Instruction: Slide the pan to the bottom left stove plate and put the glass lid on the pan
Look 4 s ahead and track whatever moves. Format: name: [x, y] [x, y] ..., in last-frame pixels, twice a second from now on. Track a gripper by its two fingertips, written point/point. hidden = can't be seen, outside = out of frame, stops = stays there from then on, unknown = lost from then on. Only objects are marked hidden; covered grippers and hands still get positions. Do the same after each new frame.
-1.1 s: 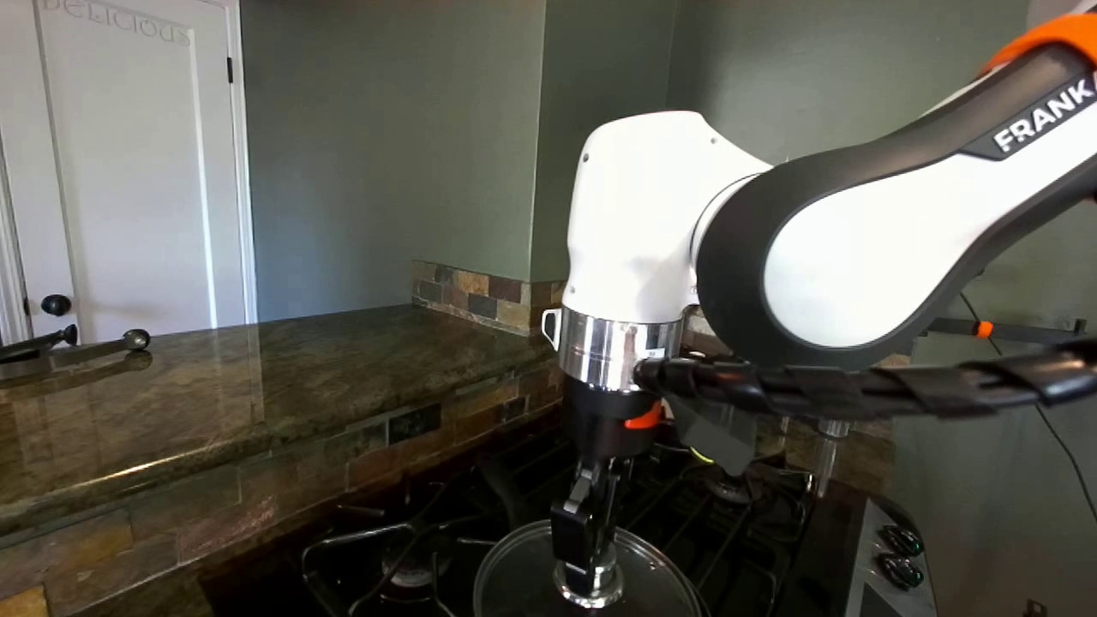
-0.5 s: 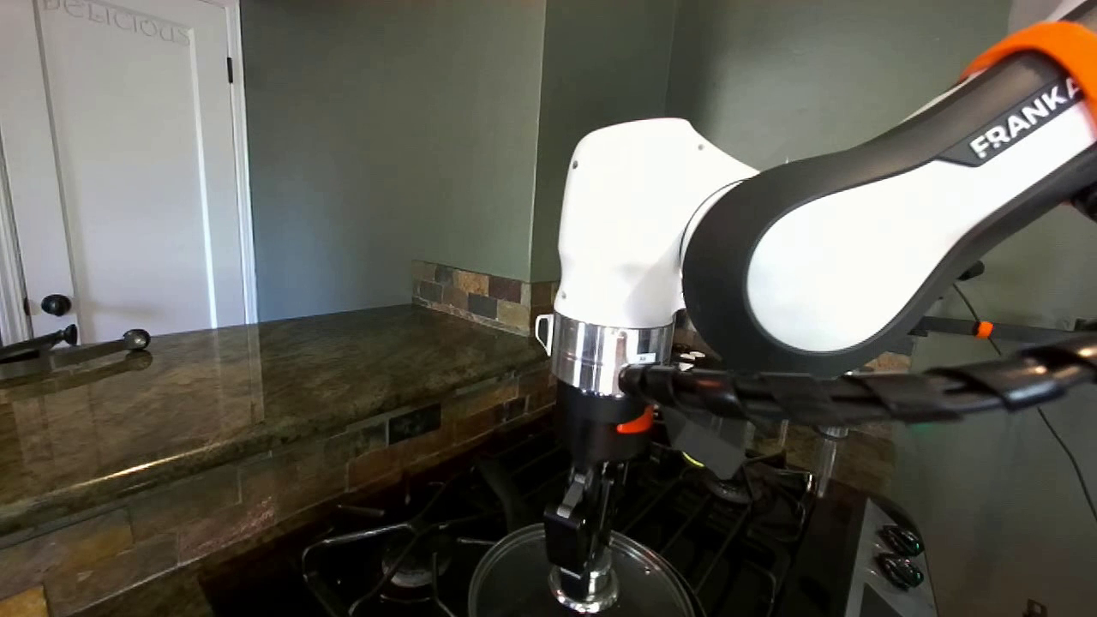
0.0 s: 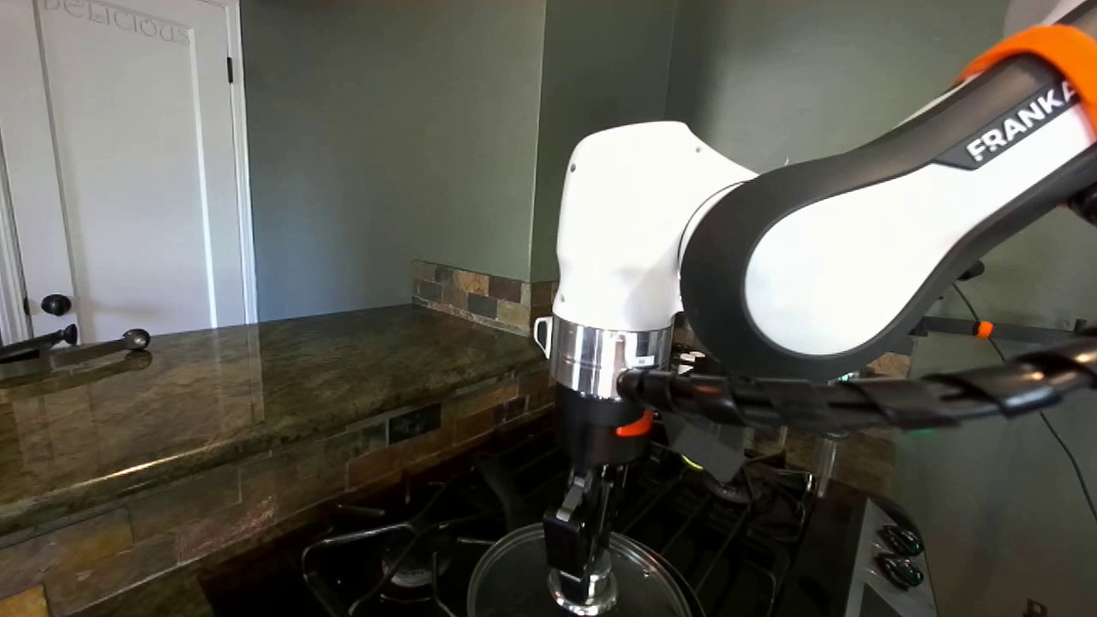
gripper: [595, 553]/[577, 590] [596, 556]/[578, 594] [598, 554]/[578, 591] [605, 557]/[585, 594] [608, 549]/[586, 592] [603, 513]/[561, 581] [600, 494]/[557, 557] [622, 443]/[580, 497] [622, 402]/[577, 446]

